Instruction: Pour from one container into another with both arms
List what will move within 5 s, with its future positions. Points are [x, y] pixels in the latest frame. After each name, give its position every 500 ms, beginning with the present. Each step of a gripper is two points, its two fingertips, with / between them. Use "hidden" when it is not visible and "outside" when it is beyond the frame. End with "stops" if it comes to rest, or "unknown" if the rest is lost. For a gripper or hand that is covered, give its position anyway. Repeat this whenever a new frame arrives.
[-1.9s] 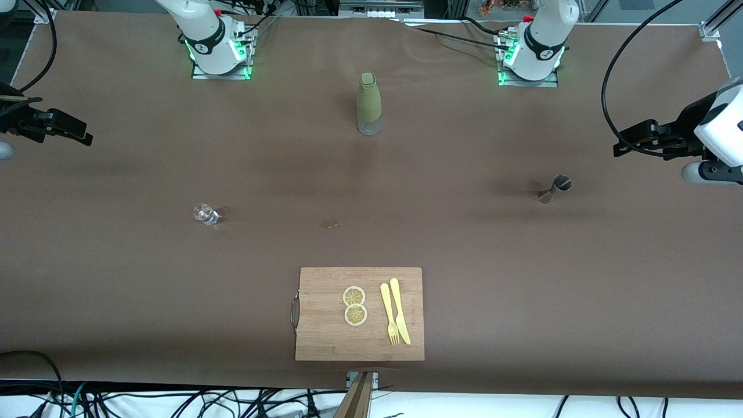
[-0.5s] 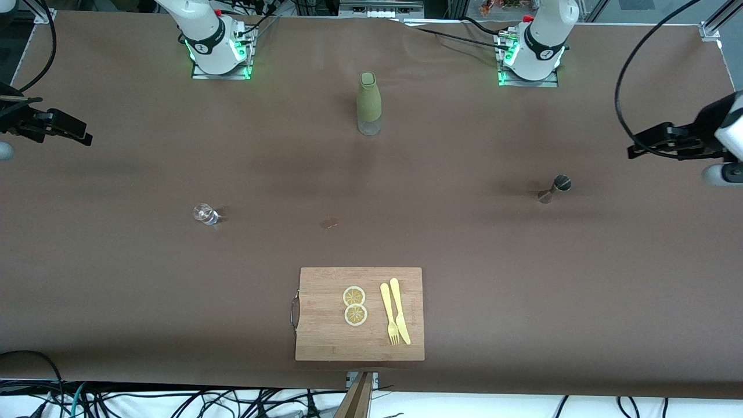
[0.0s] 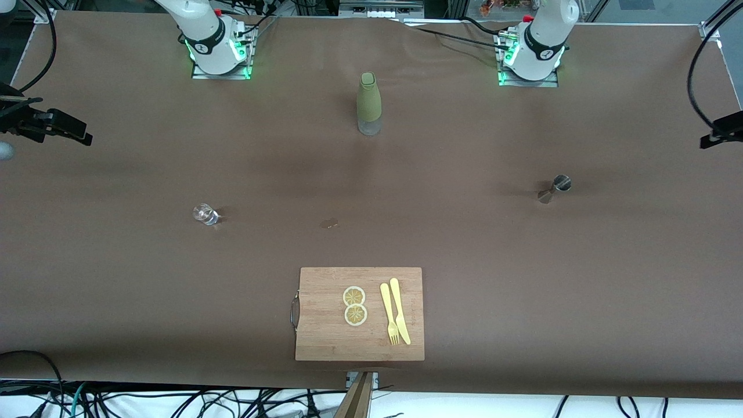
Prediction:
robot's left gripper: [699, 146]/outside [727, 132]/outside [695, 147]/[708, 180] [645, 165]/[646, 198] [604, 174]/[603, 206] [573, 178]/[572, 207] [554, 180]/[552, 208] [549, 181]/[548, 204] [549, 181]/[548, 202] [549, 184]/[548, 197] [549, 187]/[549, 193]
robot's right gripper: [44, 138]/[88, 141] [51, 142]/[93, 139] [45, 167]/[79, 148] [73, 202]/[93, 172] [128, 228]/[139, 197] [176, 231]/[182, 201] [203, 224]/[205, 196] [210, 228]/[213, 200] [215, 222]/[217, 208] stops

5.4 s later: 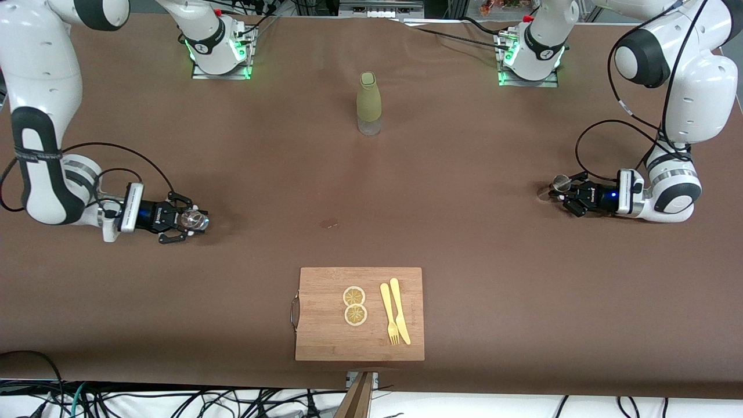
small clear glass: [196, 221] [195, 220] [197, 218] [216, 208] [244, 195] [270, 184] [283, 175] [290, 171] [293, 172] [299, 178] [303, 184]
metal jigger: [555, 189] [509, 199] [459, 211] [405, 217] [365, 207] [339, 201] [328, 202] stops
robot's left gripper: [548, 187]/[548, 193] [510, 199]/[510, 205] [454, 211]/[453, 217] [402, 216]/[402, 223] [360, 207]/[360, 214] [337, 198]/[336, 205] [325, 200]/[325, 207] stops
robot's right gripper: [205, 230]/[208, 214] [202, 229]/[206, 211] [207, 230]/[211, 211] [224, 223]/[229, 203] [249, 209]/[255, 189] [272, 199]/[278, 179] [286, 190]/[291, 171] [285, 187]/[289, 169] [289, 187]/[294, 169] [293, 193]/[298, 175] [296, 199]/[300, 181]

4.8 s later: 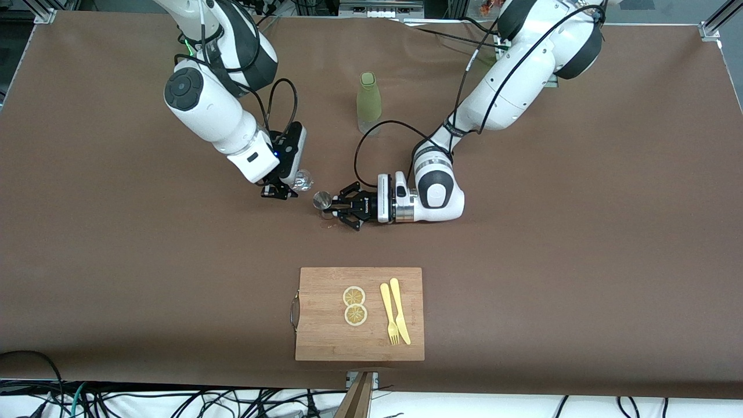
small clear glass: [301, 181] [306, 186] [310, 191] [310, 192] [306, 193] [300, 195] [294, 197] [272, 199] [242, 204] [224, 211] [223, 217]
metal jigger: [323, 203] [323, 203] [324, 203] [324, 203] [327, 207] [334, 214] [340, 220] [370, 221] [417, 218] [470, 210] [513, 196]
robot's left gripper: [323, 204]/[323, 211] [322, 203]/[322, 210] [322, 203]/[322, 210] [322, 203]/[322, 210] [322, 204]/[322, 210] [323, 204]/[323, 211] [333, 218]/[334, 224] [361, 225]/[362, 232] [414, 220]/[414, 227] [466, 208]/[466, 215] [527, 189]/[526, 195]
robot's right gripper: [294, 196]/[299, 178] [298, 200]/[303, 183] [300, 203]/[305, 186] [301, 203]/[305, 186] [301, 204]/[305, 187] [300, 209]/[306, 192] [291, 211]/[299, 194] [277, 214]/[285, 196] [244, 215]/[250, 196] [229, 223]/[232, 205] [235, 228]/[236, 212]

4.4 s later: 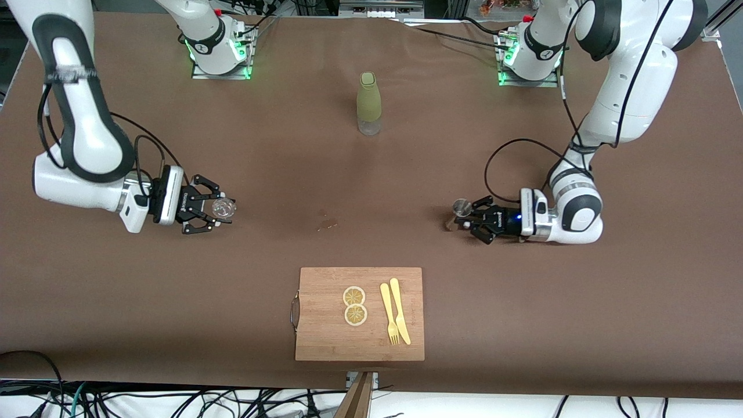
small clear glass: [224, 209] [224, 215] [223, 221] stops
metal jigger: [459, 214] [501, 200] [544, 186] [561, 182] stops
robot's left gripper: [454, 214]/[454, 221] [513, 193]/[513, 200] [546, 183]/[545, 190] [556, 182]/[555, 188] [551, 183]/[551, 189] [552, 179]/[551, 196] [571, 176]/[567, 205] [591, 186]/[584, 216] [586, 205]/[587, 229] [562, 216]/[579, 232] [617, 211]/[651, 230]
robot's right gripper: [231, 221]/[234, 203] [236, 228]/[237, 211] [233, 232]/[234, 216] [232, 233]/[233, 218] [224, 238]/[227, 214] [201, 241]/[205, 212] [160, 230]/[166, 198] [119, 215]/[136, 184] [75, 173]/[110, 156] [78, 139]/[121, 143] [59, 132]/[102, 137]

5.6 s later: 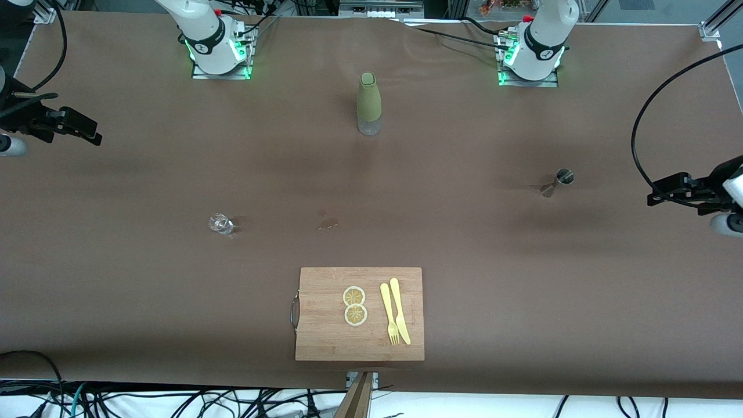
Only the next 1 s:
robot's left gripper: [647, 201]/[693, 210] [634, 179]/[678, 179] [623, 172]/[666, 173]

